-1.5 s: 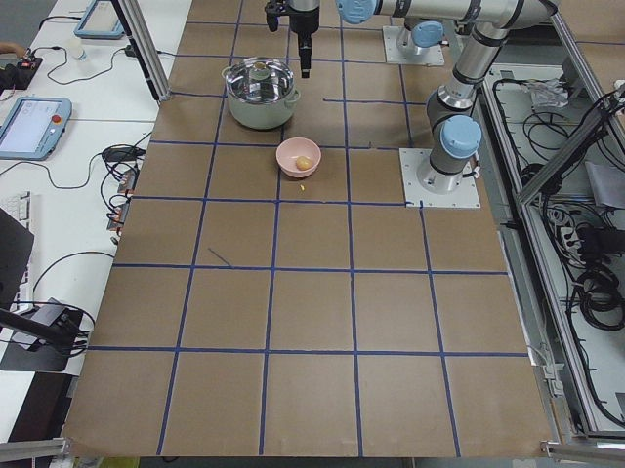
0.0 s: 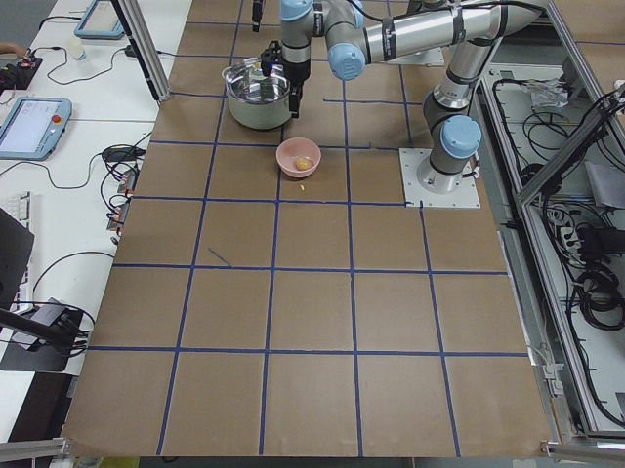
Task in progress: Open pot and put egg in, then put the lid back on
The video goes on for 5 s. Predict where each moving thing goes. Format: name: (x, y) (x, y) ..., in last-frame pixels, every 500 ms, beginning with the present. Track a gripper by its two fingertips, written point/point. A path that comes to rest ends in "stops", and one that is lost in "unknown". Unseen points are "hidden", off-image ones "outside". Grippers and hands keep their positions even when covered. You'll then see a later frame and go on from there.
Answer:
glass pot lid: (259, 79) (259, 79) (259, 79) (259, 79) (259, 76) (259, 71) (266, 44) (276, 10) (283, 0) (289, 0) (289, 0)
robot's left gripper: (296, 118)/(299, 99) (295, 146)/(299, 126) (292, 155)/(298, 135) (290, 159)/(297, 140) (288, 161)/(298, 143) (292, 165)/(303, 147) (296, 169)/(307, 152) (296, 168)/(307, 151) (294, 167)/(305, 150) (292, 168)/(302, 153) (294, 168)/(301, 157)
robot's right gripper: (256, 32)/(259, 20) (253, 51)/(258, 40) (254, 65)/(260, 54) (255, 72)/(260, 61) (256, 76)/(260, 68) (256, 69)/(258, 62) (259, 40)/(262, 34) outside outside outside outside

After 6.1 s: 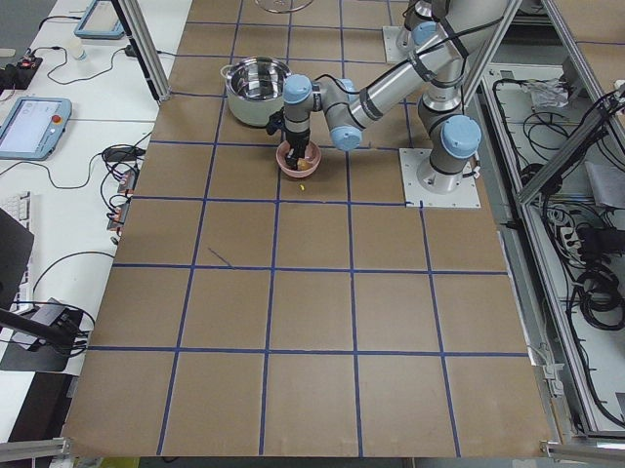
brown egg: (303, 164) (304, 164) (305, 163) (303, 161) (300, 158) (297, 155) (285, 133) (273, 106) (264, 88) (256, 80) hidden
robot's left gripper: (295, 168)/(302, 158) (297, 170)/(305, 157) (301, 170)/(308, 157) (302, 169)/(307, 160) (300, 168)/(305, 159) (296, 163)/(301, 154) (285, 141)/(289, 131) (275, 108)/(276, 99) (263, 86)/(264, 76) (256, 84)/(258, 76) (253, 90)/(255, 83)

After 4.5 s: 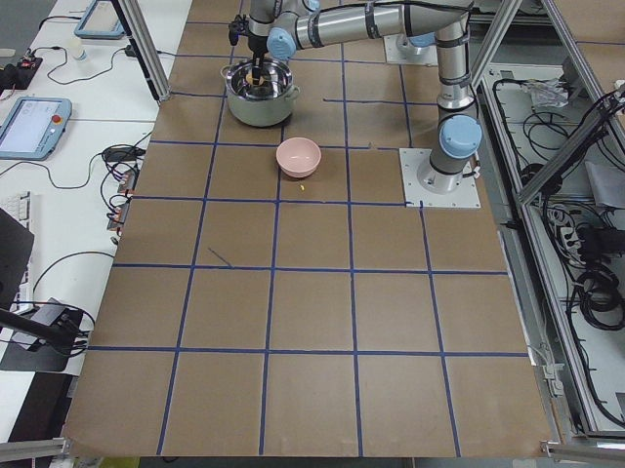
glass pot lid: hidden hidden hidden hidden hidden hidden (269, 18) (262, 41) (256, 66) (257, 73) (256, 75)
robot's left gripper: (256, 85)/(257, 76) (253, 90)/(255, 83) (255, 95)/(256, 87) (252, 91)/(254, 83) (246, 84)/(250, 71) (268, 75)/(269, 59) (292, 72)/(291, 54) (293, 71)/(292, 53) (293, 71)/(292, 53) (293, 76)/(293, 59) (294, 81)/(296, 62)
robot's right gripper: outside outside outside outside outside outside (271, 2)/outside (255, 44)/(259, 39) (252, 57)/(256, 52) (256, 64)/(259, 58) (255, 65)/(258, 59)

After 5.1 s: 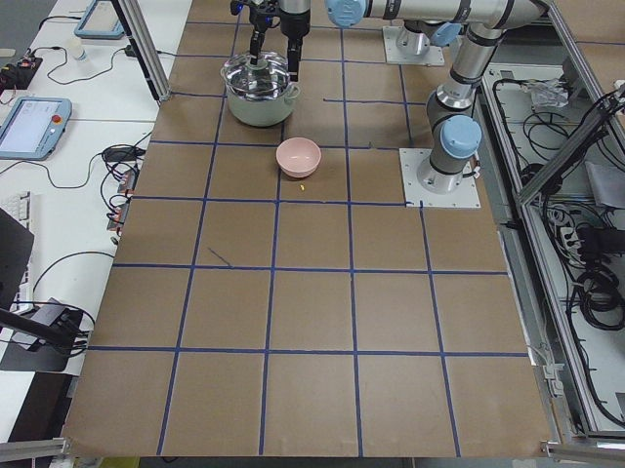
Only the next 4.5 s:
robot's right gripper: (254, 65)/(257, 59) (252, 64)/(255, 57) (251, 64)/(255, 57) (251, 63)/(254, 56) (243, 42)/(246, 35) outside outside outside (298, 2)/outside (299, 4)/outside

